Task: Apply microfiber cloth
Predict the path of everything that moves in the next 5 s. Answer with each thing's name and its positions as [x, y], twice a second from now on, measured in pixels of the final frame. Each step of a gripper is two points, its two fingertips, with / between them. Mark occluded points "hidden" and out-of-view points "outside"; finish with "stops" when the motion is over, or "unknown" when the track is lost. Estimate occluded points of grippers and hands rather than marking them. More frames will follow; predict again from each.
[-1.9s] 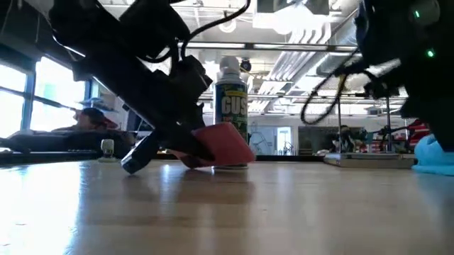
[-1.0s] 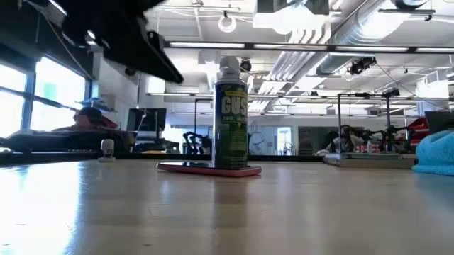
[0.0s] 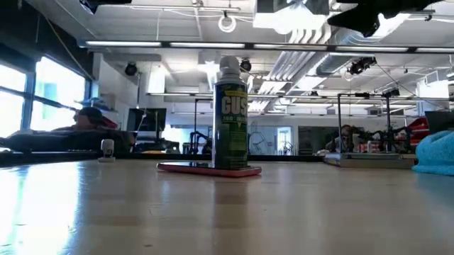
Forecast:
left gripper: outside [128, 15]/[120, 3] [126, 18]/[118, 5] [122, 24]/[116, 8] [120, 29]/[115, 14] [121, 34]/[118, 24] [122, 39]/[120, 35] [125, 58]/[124, 55] [115, 54]/[114, 50] [87, 35]/[86, 31] [99, 43]/[98, 39]
right gripper: [327, 22]/[336, 1] [360, 20]/[375, 0] [369, 35]/[384, 11] [362, 59]/[372, 30] [360, 71]/[366, 43] [365, 64]/[369, 47] [370, 57]/[372, 51] [370, 52]/[372, 48] stops

